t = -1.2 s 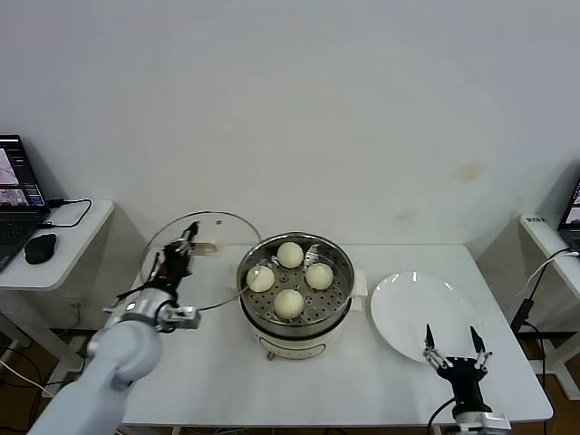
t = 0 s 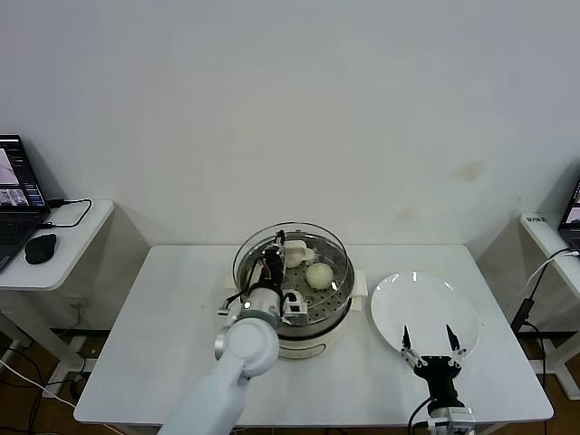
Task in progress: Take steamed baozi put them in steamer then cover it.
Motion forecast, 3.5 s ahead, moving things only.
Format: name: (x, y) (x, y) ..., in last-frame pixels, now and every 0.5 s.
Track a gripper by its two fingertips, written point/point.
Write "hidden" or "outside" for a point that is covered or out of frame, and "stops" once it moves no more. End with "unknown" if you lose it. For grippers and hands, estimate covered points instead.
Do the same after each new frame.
glass lid with cream handle: (291, 267) (295, 277) stops
robot's left gripper: (284, 229)/(285, 231) (292, 240)/(292, 243) (299, 243)/(299, 245) (296, 242)/(296, 245) (298, 241)/(298, 250) (289, 241)/(293, 266) (244, 253)/(274, 278) (167, 284)/(213, 290)

